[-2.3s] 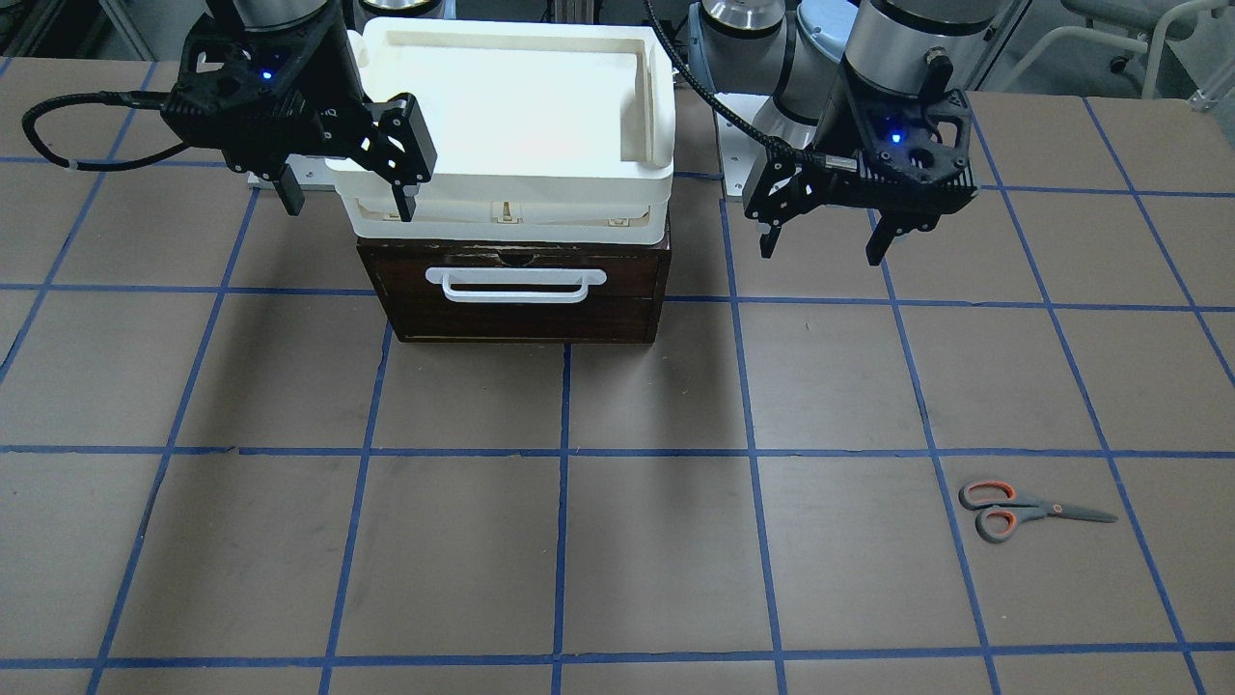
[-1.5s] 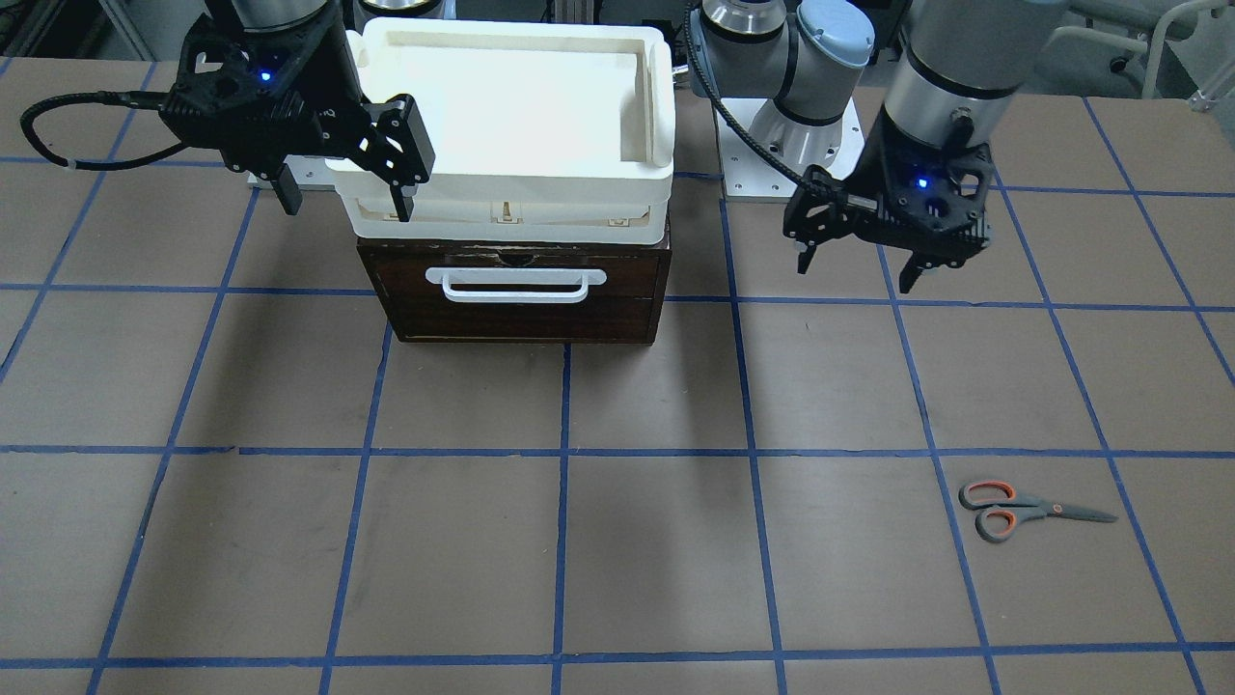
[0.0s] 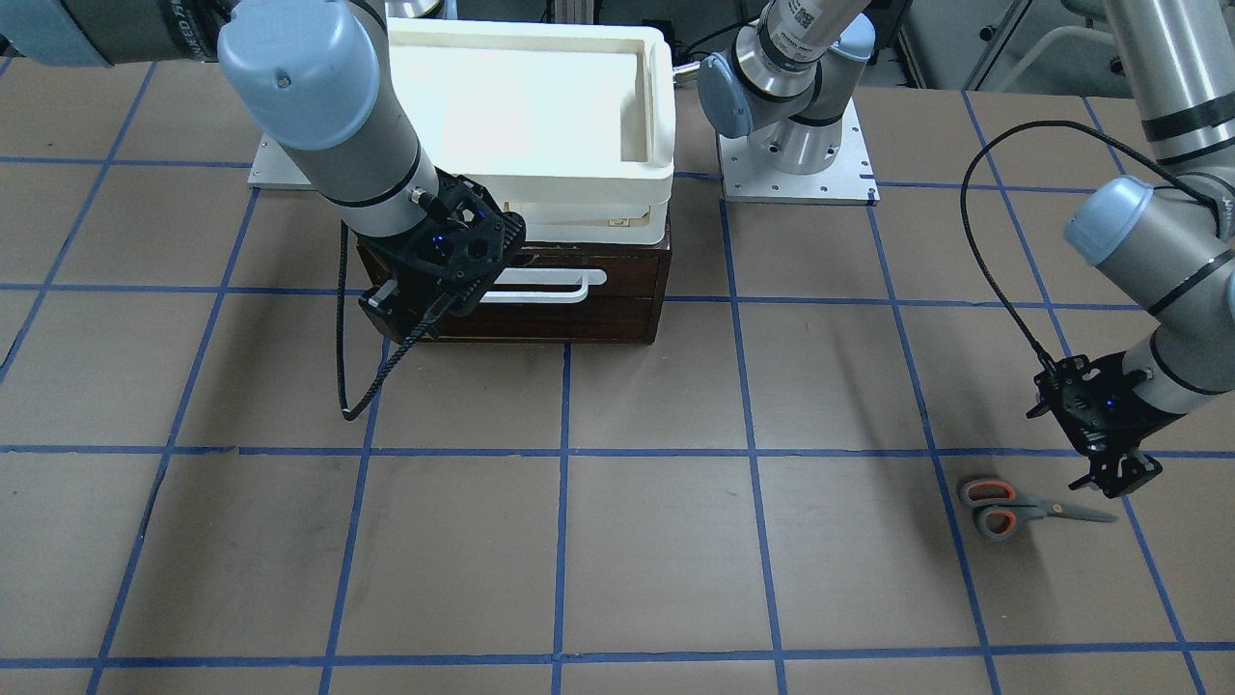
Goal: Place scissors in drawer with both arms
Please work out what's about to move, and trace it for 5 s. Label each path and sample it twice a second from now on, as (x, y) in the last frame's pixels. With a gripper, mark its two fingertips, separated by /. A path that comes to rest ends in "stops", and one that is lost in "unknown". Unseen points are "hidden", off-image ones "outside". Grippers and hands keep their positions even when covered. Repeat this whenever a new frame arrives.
orange-handled scissors: (1025, 510) (1025, 510) (1025, 510) (1025, 508) (1026, 505) (1029, 500) (1034, 496) (1033, 484) (1030, 473) (1022, 467) (1014, 460)
robot's left gripper: (1070, 484)/(1030, 419) (1065, 517)/(1044, 453) (1044, 541)/(1033, 479) (1026, 534)/(1018, 476) (1022, 525)/(1016, 486) (1022, 515)/(1020, 497) (1026, 511)/(1025, 501) (1031, 504)/(1030, 495) (1023, 488)/(1022, 479) (1018, 484)/(1017, 474) (1012, 481)/(1011, 472)
robot's right gripper: (482, 258)/(428, 324) (480, 269)/(456, 346) (497, 274)/(493, 350) (509, 271)/(509, 344) (511, 270)/(512, 337) (508, 271)/(510, 333) (507, 272)/(511, 331) (507, 272)/(510, 331) (508, 279)/(512, 333) (507, 294)/(513, 343) (502, 316)/(508, 362)

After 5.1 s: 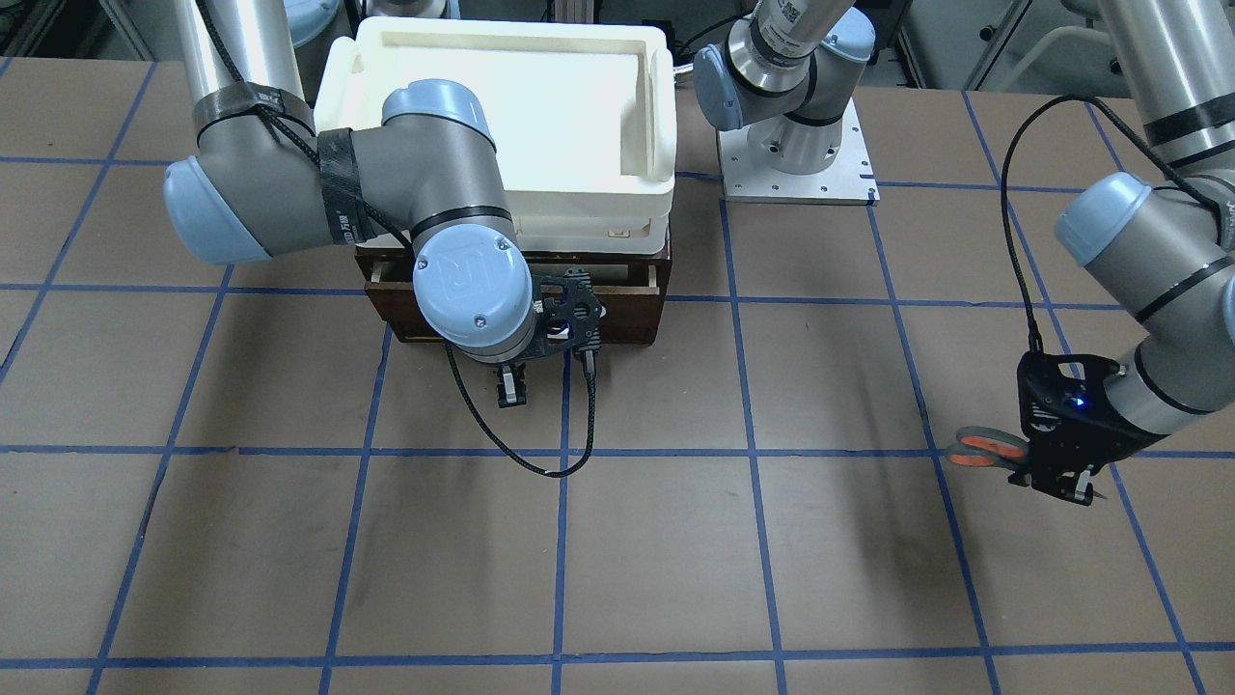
orange-handled scissors: (1013, 459) (1013, 458) (1014, 458) (1022, 462) (1030, 467) (1030, 466) (1029, 465) (1021, 461) (965, 444) (910, 426) (795, 395)
wooden drawer with white handle: (515, 276) (516, 285) (517, 294) (518, 305) (519, 315) (520, 327) (522, 339) (523, 349) stops
robot's left gripper: (1011, 481)/(1010, 472) (1008, 477)/(1007, 468) (1013, 479)/(1012, 469) (1030, 489)/(1028, 479) (1033, 491)/(1032, 481) (1032, 490)/(1031, 480) (1031, 489)/(1030, 479) (1030, 487)/(1029, 477) (1010, 480)/(1010, 470) (938, 451)/(937, 440) (805, 415)/(802, 405)
robot's right gripper: (502, 319)/(508, 364) (507, 342)/(513, 388) (510, 358)/(517, 405) (509, 374)/(515, 421) (509, 391)/(515, 439) (510, 406)/(516, 454) (506, 426)/(512, 475) (501, 450)/(507, 497) (482, 450)/(486, 503) (443, 381)/(434, 459) (390, 265)/(347, 342)

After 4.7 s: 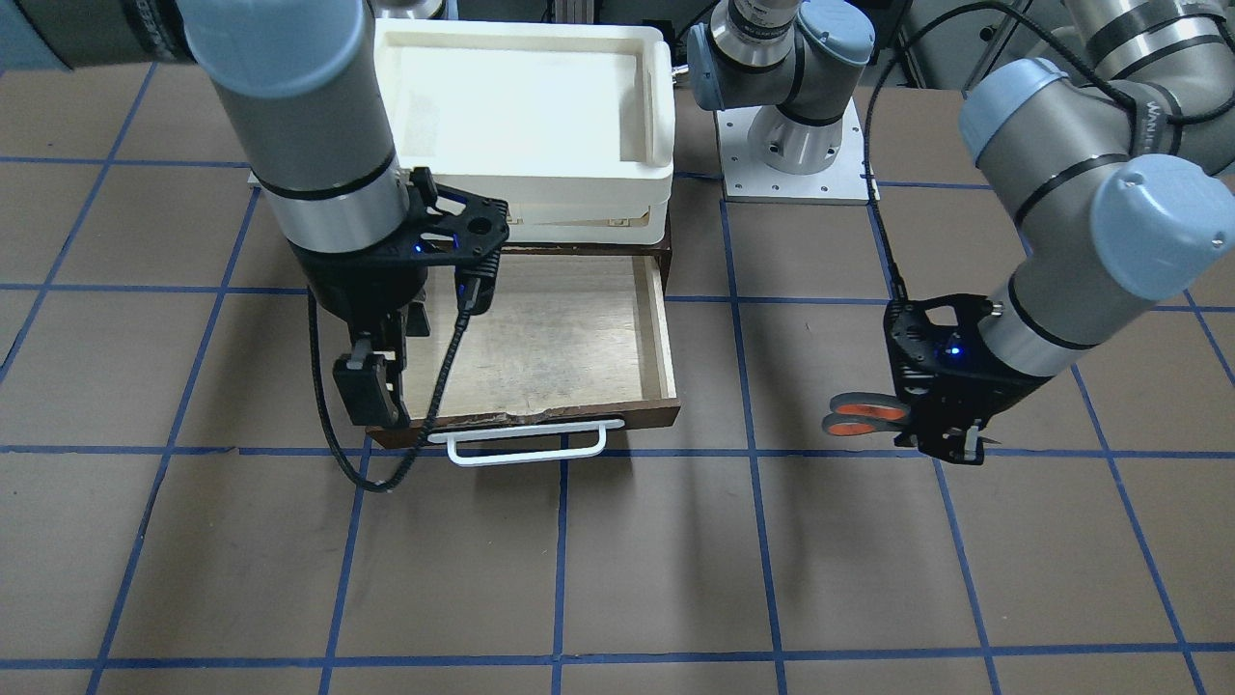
orange-handled scissors: (892, 421) (745, 377) (654, 349) (605, 349) (556, 349) (539, 357) (542, 368) stops
robot's left gripper: (899, 441)/(897, 430) (754, 396)/(751, 386) (642, 340)/(638, 330) (582, 321)/(578, 312) (554, 334)/(550, 325) (549, 346)/(527, 301) (552, 340)/(527, 290) (631, 347)/(595, 294) (804, 336)/(739, 286) (892, 276)/(797, 247) (889, 228)/(794, 217)
robot's right gripper: (419, 340)/(402, 424) (389, 246)/(334, 318) (401, 240)/(310, 292) (358, 232)/(250, 262) (342, 229)/(232, 233) (343, 224)/(236, 215) (344, 223)/(239, 214) (346, 223)/(241, 214) (365, 219)/(260, 213) stops

